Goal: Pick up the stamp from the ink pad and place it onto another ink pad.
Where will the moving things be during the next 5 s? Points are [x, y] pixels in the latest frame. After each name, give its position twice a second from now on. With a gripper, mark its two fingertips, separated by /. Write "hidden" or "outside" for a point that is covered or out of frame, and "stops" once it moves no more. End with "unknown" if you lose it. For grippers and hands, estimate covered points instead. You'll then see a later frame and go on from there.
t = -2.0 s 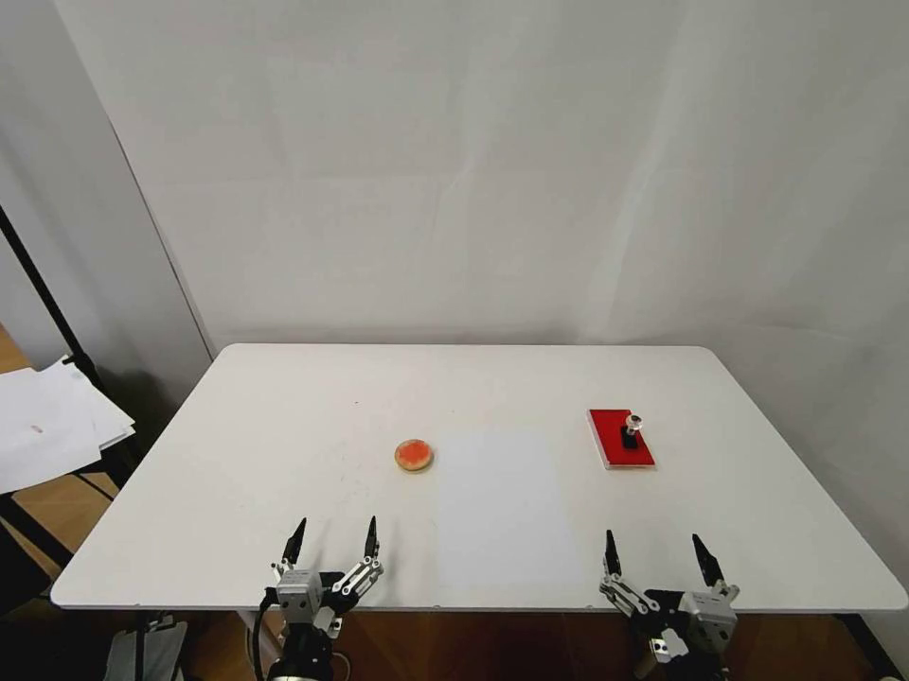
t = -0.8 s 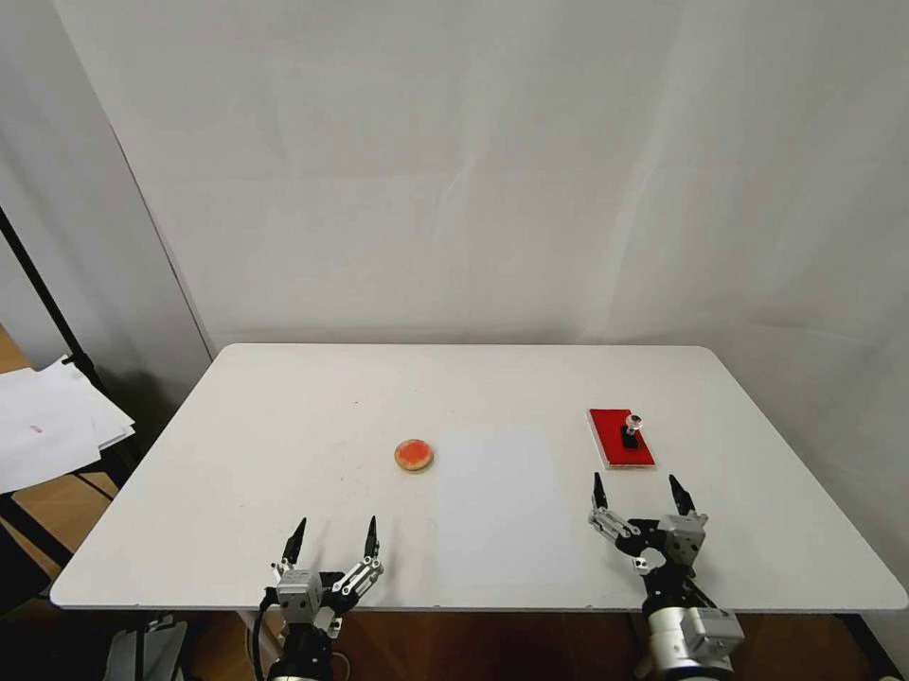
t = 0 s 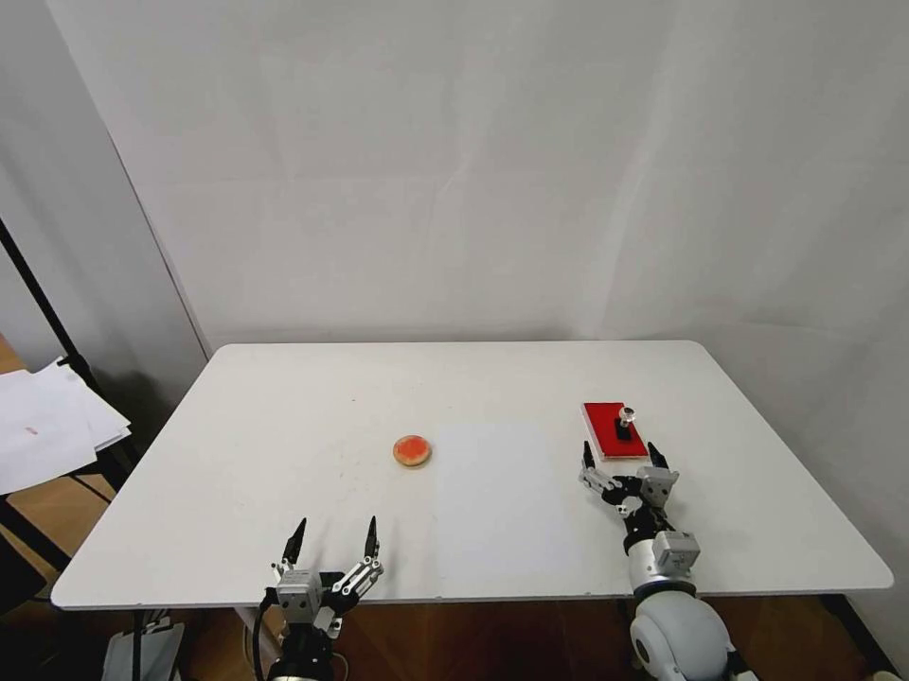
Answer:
black stamp with silver knob: [623, 423] [626, 427] [629, 427] [629, 427] [629, 427] [621, 428] [599, 428] [547, 446] [519, 467] [516, 479] [517, 484]
robot's right gripper: [652, 443]/[591, 440] [659, 434]/[596, 431] [657, 424]/[596, 419] [656, 414]/[598, 408] [647, 412]/[607, 408] [635, 416]/[621, 414] [628, 403]/[614, 401] [550, 433]/[536, 432] [523, 453]/[509, 453] [521, 473]/[508, 472] [521, 484]/[508, 483]

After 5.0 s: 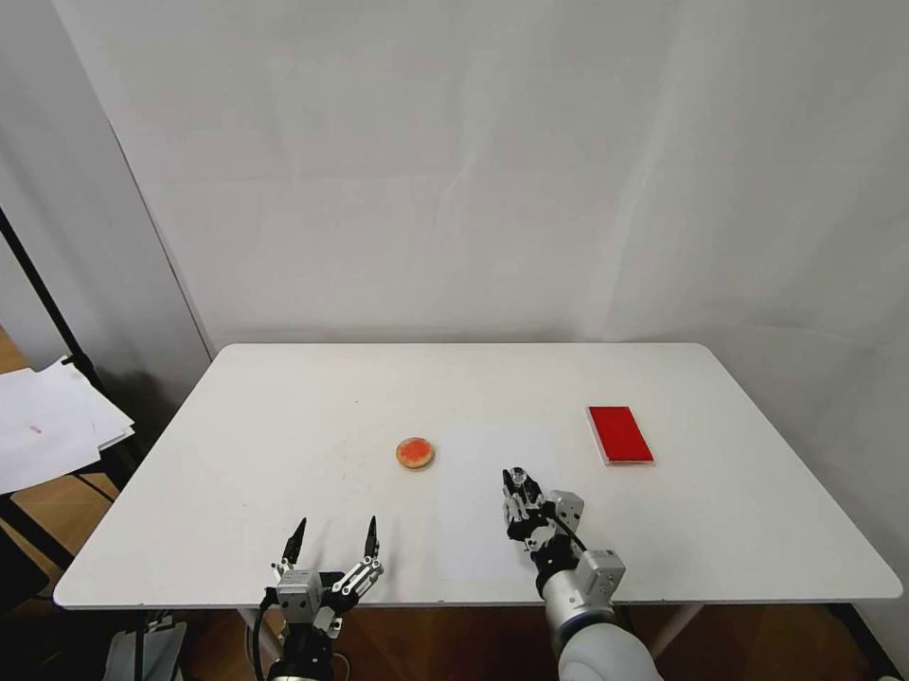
black stamp with silver knob: [517, 484] [489, 465] [453, 453] [420, 433] [406, 431] [408, 434] [410, 438] stops
robot's right gripper: [521, 484]/[508, 483] [511, 438]/[497, 438] [456, 441]/[443, 442] [423, 421]/[409, 423] [406, 419]/[393, 421] [409, 419]/[395, 421] [412, 423]/[398, 425] [413, 428]/[400, 430] [419, 429]/[387, 432] [434, 425]/[379, 431] [532, 428]/[475, 434]

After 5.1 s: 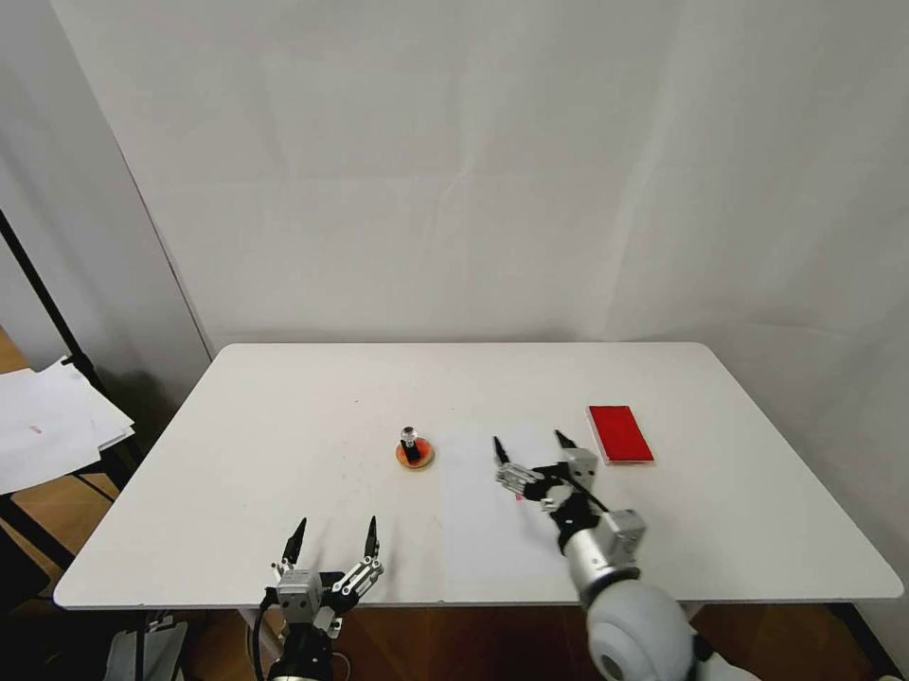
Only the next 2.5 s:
robot's right gripper: [561, 430]/[502, 435] [674, 490]/[599, 493] [682, 532]/[603, 531] [669, 534]/[592, 534] stops

